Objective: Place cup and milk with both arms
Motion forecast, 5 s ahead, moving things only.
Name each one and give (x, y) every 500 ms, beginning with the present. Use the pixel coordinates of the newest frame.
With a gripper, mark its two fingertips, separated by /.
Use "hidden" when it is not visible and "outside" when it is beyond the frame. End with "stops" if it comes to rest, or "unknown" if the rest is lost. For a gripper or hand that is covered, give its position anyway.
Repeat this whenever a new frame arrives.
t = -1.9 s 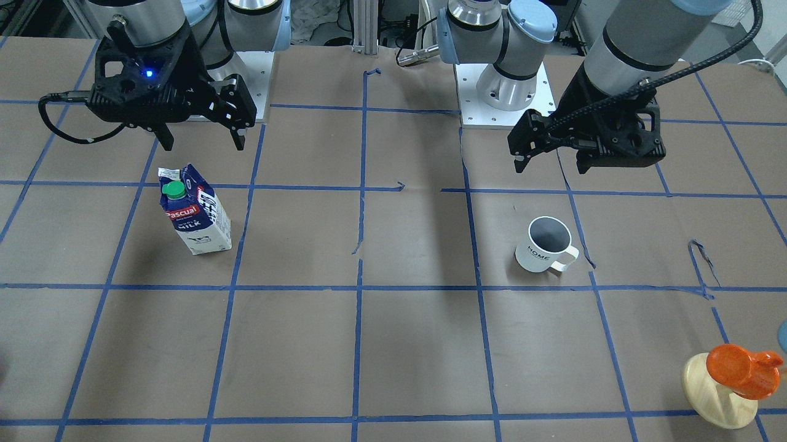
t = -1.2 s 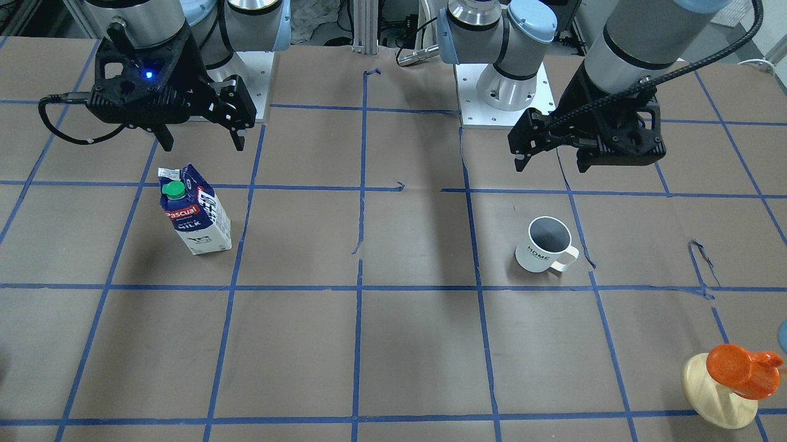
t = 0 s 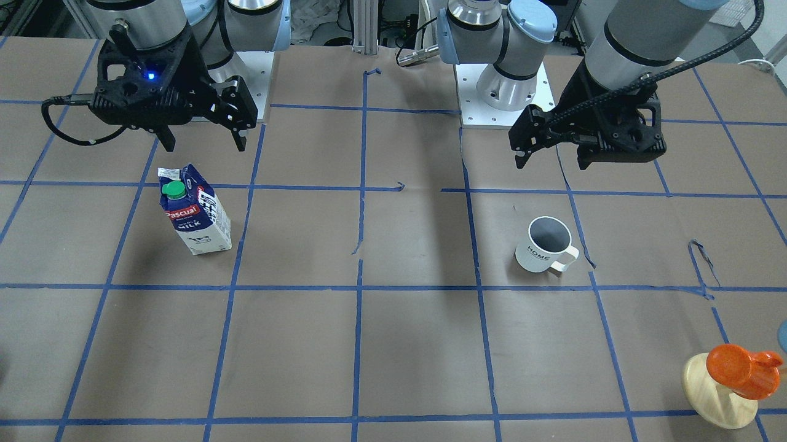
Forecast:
white mug: (544, 244) (544, 244) (544, 244) (544, 244) (544, 245) (546, 252) (544, 262) (521, 281) (470, 291) (413, 298) (358, 305)
robot's left gripper: (577, 165)/(521, 165) (585, 166)/(529, 166) (620, 195)/(574, 204) (599, 222)/(562, 232) (588, 230)/(552, 241) (573, 237)/(552, 243) (569, 251)/(567, 251) (544, 270)/(542, 271) (466, 289)/(464, 290) (404, 292)/(402, 293) (381, 296)/(379, 297)

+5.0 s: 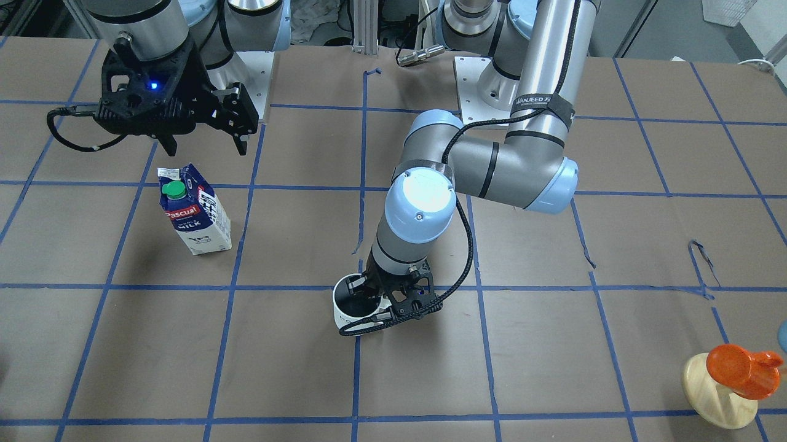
blue and white milk carton with green cap: (195, 211) (195, 211) (195, 211) (195, 211) (195, 213) (194, 224) (193, 235) (233, 262) (276, 291) (301, 308) (301, 308)
robot's left gripper: (382, 296)/(379, 297) (396, 294)/(371, 301) (455, 279)/(405, 292) (510, 269)/(456, 278) (543, 256)/(491, 268) (548, 247)/(495, 256) (560, 246)/(507, 254) (574, 241)/(521, 248) (587, 219)/(532, 224) (581, 205)/(526, 209) (581, 199)/(526, 204)
robot's right gripper: (241, 151)/(177, 151) (235, 152)/(171, 153) (201, 170)/(141, 173) (194, 181)/(142, 185) (204, 182)/(160, 186) (189, 188)/(168, 189) (190, 201)/(169, 202) (256, 245)/(234, 244) (296, 267)/(275, 266) (306, 273)/(283, 272) (303, 253)/(245, 253)

